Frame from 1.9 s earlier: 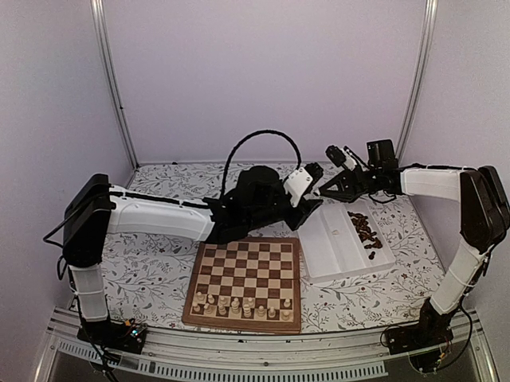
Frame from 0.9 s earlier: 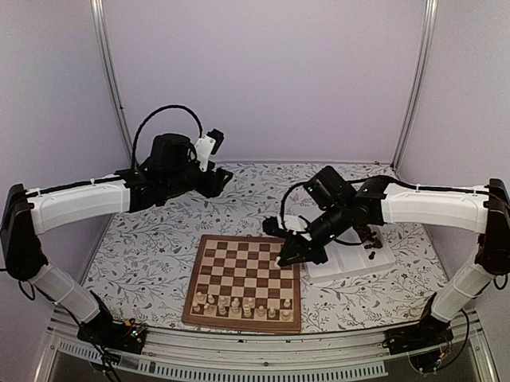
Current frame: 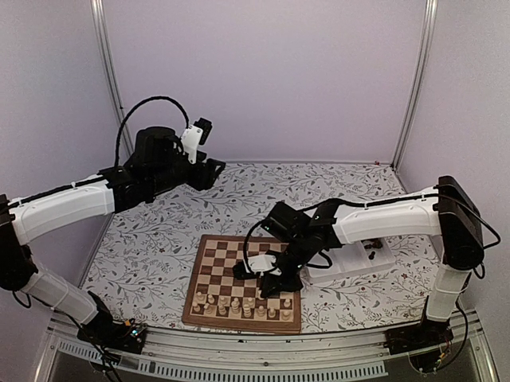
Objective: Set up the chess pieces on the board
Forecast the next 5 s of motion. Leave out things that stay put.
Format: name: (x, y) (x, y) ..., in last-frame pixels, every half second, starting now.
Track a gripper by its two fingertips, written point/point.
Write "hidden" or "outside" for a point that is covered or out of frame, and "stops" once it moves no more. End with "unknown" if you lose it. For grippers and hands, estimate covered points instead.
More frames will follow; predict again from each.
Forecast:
robot's left gripper: (205, 156)/(224, 166) (205, 156)/(224, 165) (205, 157)/(224, 167) (205, 158)/(224, 167) (206, 159)/(224, 168) (208, 165)/(226, 175) (216, 174)/(233, 184) (218, 175)/(234, 185) (220, 179)/(236, 189) stops
robot's right gripper: (263, 296)/(262, 293) (263, 300)/(262, 298) (263, 302)/(262, 299) (262, 304)/(261, 299) (264, 304)/(262, 296) (301, 233)/(301, 226) (339, 223)/(340, 214) (340, 239)/(339, 230) stops

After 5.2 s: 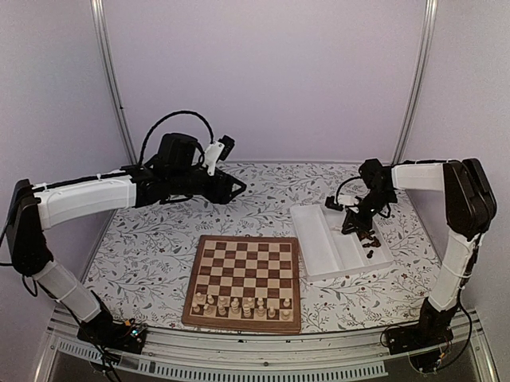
white chess pawn: (339, 229) (336, 213) (330, 210) (327, 213) (318, 212) (296, 211) hidden hidden hidden (272, 302) (272, 302)
robot's left gripper: (230, 180)/(245, 188) (282, 197)/(295, 199) (310, 206)/(319, 203) (322, 211)/(327, 209) (324, 212)/(325, 212) (292, 214)/(294, 216) (280, 270)/(281, 273) (279, 288)/(280, 291) (277, 295)/(277, 298) (275, 301)/(275, 304) (276, 295)/(277, 305)
robot's right gripper: (344, 232)/(344, 229) (340, 216)/(340, 213) (330, 215)/(330, 212) (328, 217)/(328, 214) (327, 223)/(328, 210) (349, 199)/(365, 177) (355, 208)/(373, 190) (351, 210)/(367, 192) (350, 213)/(365, 194) stops

